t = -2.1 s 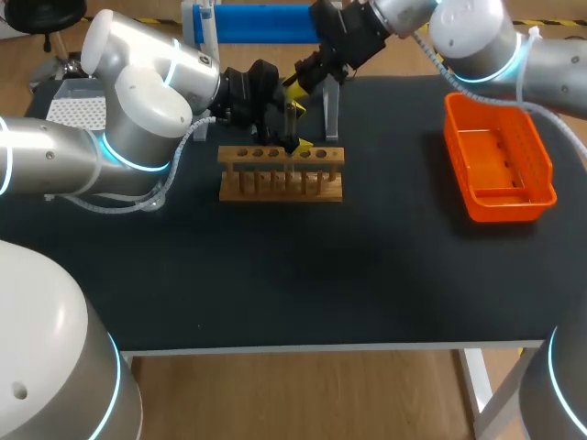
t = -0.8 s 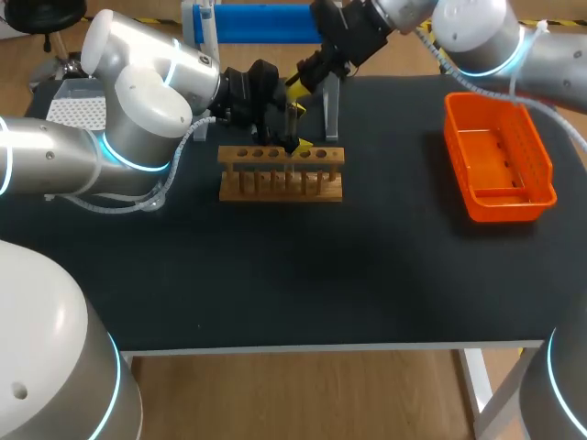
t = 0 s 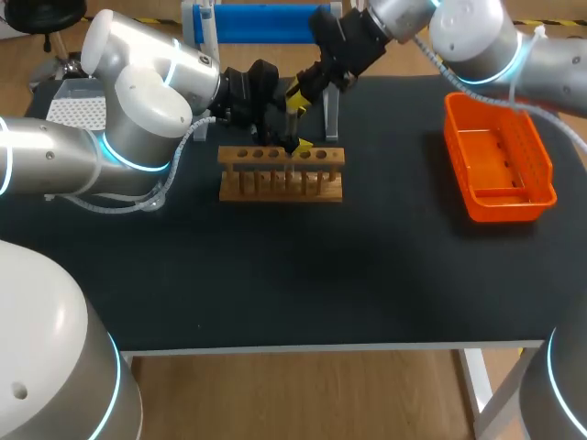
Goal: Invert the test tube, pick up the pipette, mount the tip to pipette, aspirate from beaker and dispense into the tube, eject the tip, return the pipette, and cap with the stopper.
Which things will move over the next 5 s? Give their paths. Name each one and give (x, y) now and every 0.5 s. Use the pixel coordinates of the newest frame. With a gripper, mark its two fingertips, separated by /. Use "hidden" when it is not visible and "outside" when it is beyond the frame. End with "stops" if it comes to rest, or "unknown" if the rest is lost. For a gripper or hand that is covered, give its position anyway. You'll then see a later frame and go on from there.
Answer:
robot's right gripper: (287, 107)/(286, 102) (295, 118)/(291, 99) (308, 118)/(302, 88) (301, 98)/(300, 95) (291, 93)/(291, 92) (287, 91)/(287, 91) (284, 94)/(284, 94) (283, 98)/(283, 98) (284, 101)/(284, 101) (285, 91)/(285, 91) (318, 88)/(316, 74)

